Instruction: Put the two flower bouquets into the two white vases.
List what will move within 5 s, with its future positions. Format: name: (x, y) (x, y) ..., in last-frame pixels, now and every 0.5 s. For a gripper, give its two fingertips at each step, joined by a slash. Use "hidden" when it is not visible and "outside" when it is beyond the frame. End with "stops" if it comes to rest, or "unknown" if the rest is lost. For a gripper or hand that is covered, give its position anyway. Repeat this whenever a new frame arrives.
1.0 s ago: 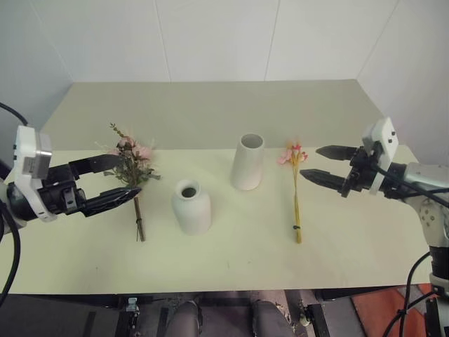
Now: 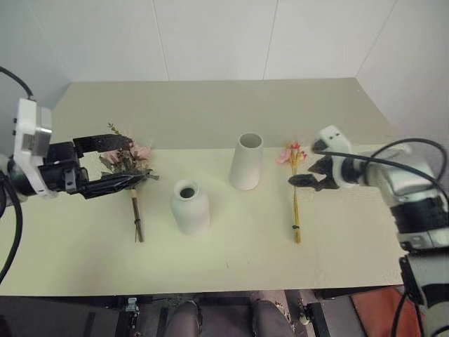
yellow wheat bouquet with pink blossoms: (295, 181) (295, 181) (304, 169) (294, 40) (265, 27) (258, 56) (261, 80) (264, 90) (268, 90) stops
pink rose bouquet with greenery: (131, 173) (131, 173) (131, 173) (131, 173) (131, 173) (131, 173) (131, 173) (131, 173) (131, 173) (128, 175) (87, 95)
left gripper: (133, 141)/(146, 176) (135, 133)/(150, 170) (135, 136)/(149, 171) (136, 131)/(148, 166) (137, 132)/(149, 166) (138, 136)/(149, 168) (121, 151)/(142, 176) (119, 171)/(137, 186) (140, 189)/(148, 197) (139, 200)/(141, 203) (111, 149)/(116, 153)
right gripper: (307, 169)/(288, 180) (294, 178)/(286, 182) (300, 166)/(295, 169) (291, 47)/(288, 50) (262, 22)/(257, 25) (253, 69)/(248, 72) (272, 105)/(257, 120) (278, 129)/(267, 157) (272, 132)/(269, 165) (271, 133)/(270, 166) (272, 138)/(272, 169)

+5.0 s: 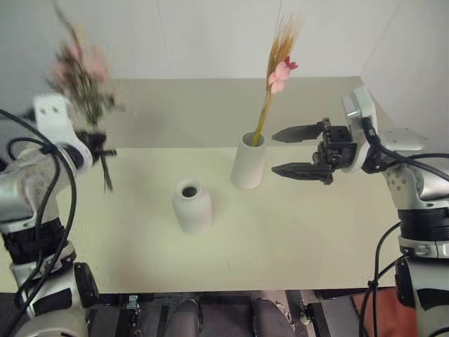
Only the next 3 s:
pink rose bouquet with greenery: (87, 95) (131, 46) (170, 53) (190, 71) (196, 89) (196, 105) (191, 105)
left gripper: (111, 149)/(116, 153) (146, 84)/(152, 87) (182, 98)/(187, 101) (199, 116)/(204, 119) (200, 136)/(206, 141) (186, 152)/(197, 163) (146, 170)/(163, 194)
right gripper: (272, 138)/(272, 169) (286, 150)/(288, 182) (300, 152)/(306, 189) (300, 154)/(305, 189) (300, 155)/(303, 190) stops

